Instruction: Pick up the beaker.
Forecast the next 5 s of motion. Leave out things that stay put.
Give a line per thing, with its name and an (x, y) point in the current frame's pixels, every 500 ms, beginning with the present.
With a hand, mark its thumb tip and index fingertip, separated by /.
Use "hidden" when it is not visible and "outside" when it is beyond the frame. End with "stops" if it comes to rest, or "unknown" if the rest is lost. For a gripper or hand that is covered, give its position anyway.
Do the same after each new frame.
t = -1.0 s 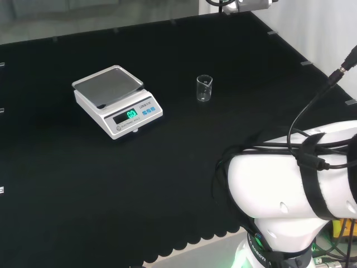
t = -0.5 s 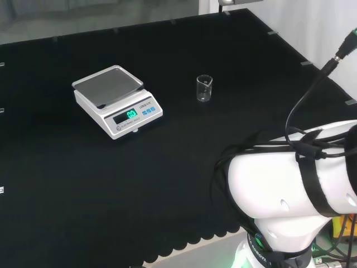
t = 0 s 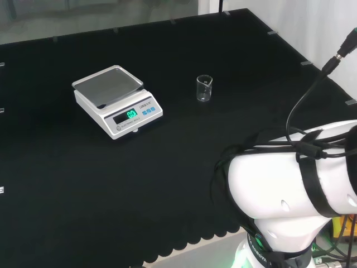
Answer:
white and black robot hand: outside outside (162, 7)/(204, 10) (168, 23)/(208, 24) (176, 42)/(212, 42) (180, 57)/(214, 57) (182, 69)/(215, 67) (185, 78)/(216, 73) (190, 83)/(218, 77) (194, 88)/(216, 78) (197, 92)/(214, 80)

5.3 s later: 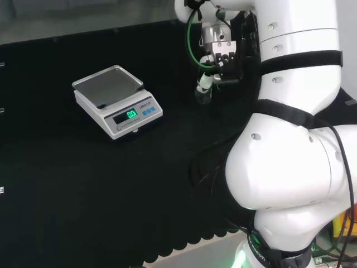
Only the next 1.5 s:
small clear glass beaker: (204, 90) (200, 83) (196, 75) (192, 69)
white and black robot hand: (199, 94)/(213, 80) (193, 87)/(208, 73) (188, 79)/(204, 65) (184, 73)/(201, 59)

